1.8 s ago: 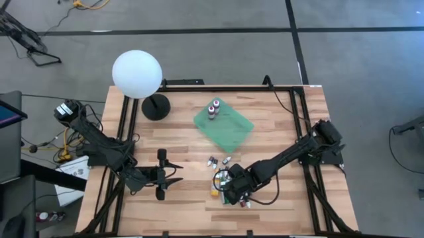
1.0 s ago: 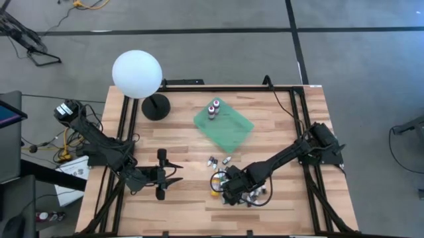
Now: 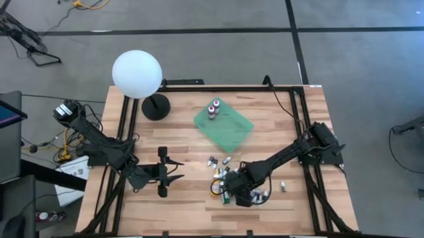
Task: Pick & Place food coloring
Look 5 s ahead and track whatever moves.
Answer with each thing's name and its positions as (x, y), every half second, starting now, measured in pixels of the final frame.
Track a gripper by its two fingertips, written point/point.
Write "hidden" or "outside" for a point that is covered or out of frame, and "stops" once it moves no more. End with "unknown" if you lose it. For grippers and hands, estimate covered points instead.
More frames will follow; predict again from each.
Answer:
robot's right gripper: (240, 192)/(241, 182) (248, 189)/(246, 179) (246, 190)/(247, 180) (242, 191)/(243, 182) (241, 190)/(242, 181) (241, 189)/(242, 182) (243, 187)/(244, 182) (244, 187)/(244, 182) (244, 187)/(244, 182) (243, 187)/(244, 181) (233, 178)/(233, 172)

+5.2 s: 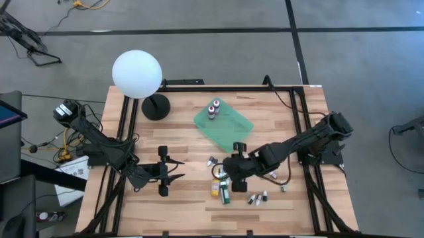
robot's left gripper: (185, 164)/(185, 174) (185, 164)/(185, 174) (185, 163)/(185, 173) (187, 159)/(188, 169) stops
robot's right gripper: (227, 170)/(227, 164) (226, 151)/(227, 145) (236, 138)/(237, 132) (233, 118)/(236, 113) (226, 108)/(229, 104) (219, 105)/(222, 102) stops

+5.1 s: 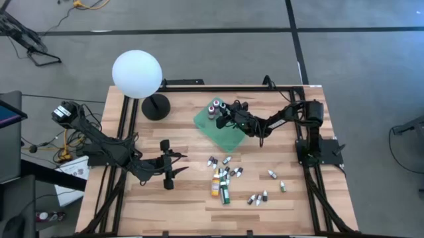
robot's left gripper: (188, 157)/(189, 167) (188, 157)/(189, 167) (188, 157)/(189, 167) (188, 157)/(189, 167) (188, 157)/(189, 167) (188, 158)/(189, 167) (188, 159)/(189, 169) (188, 164)/(188, 174) stops
robot's right gripper: (220, 106)/(224, 104) (219, 107)/(224, 104) (220, 106)/(226, 102) (218, 106)/(225, 102) (217, 102)/(224, 97) (223, 128)/(228, 120) (225, 165)/(227, 156) (220, 191)/(223, 183) (220, 191)/(224, 184) stops

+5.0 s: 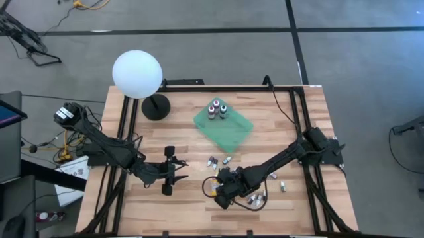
robot's right gripper: (222, 191)/(227, 184) (226, 192)/(230, 186) (235, 198)/(237, 190) (242, 194)/(242, 186) (235, 194)/(235, 185) (233, 196)/(233, 187) (234, 195)/(234, 187) (234, 195)/(234, 187) (237, 196)/(237, 188) (239, 193)/(238, 185) (241, 192)/(240, 184)

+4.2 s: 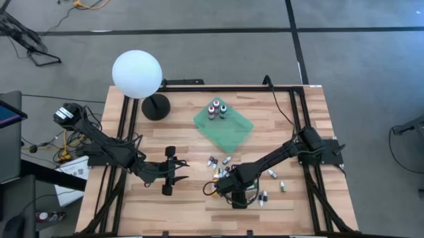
robot's right gripper: (237, 194)/(237, 187) (240, 193)/(239, 185) (241, 191)/(240, 185) (241, 191)/(240, 185) (241, 192)/(240, 185) (241, 191)/(240, 186) (241, 191)/(240, 186) (239, 191)/(239, 186) (233, 187)/(233, 182) (227, 173)/(226, 168) (233, 147)/(233, 141)

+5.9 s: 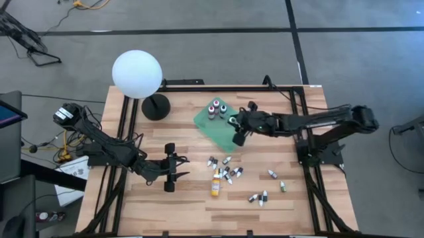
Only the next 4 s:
large green food coloring bottle: (236, 123) (224, 123) (220, 121) (220, 119) stops
robot's right gripper: (228, 122)/(230, 117) (218, 121)/(220, 117) (214, 119)/(217, 115) (215, 117)/(218, 113) (215, 116)/(218, 112) (215, 117)/(217, 113) (214, 117)/(217, 112) stops

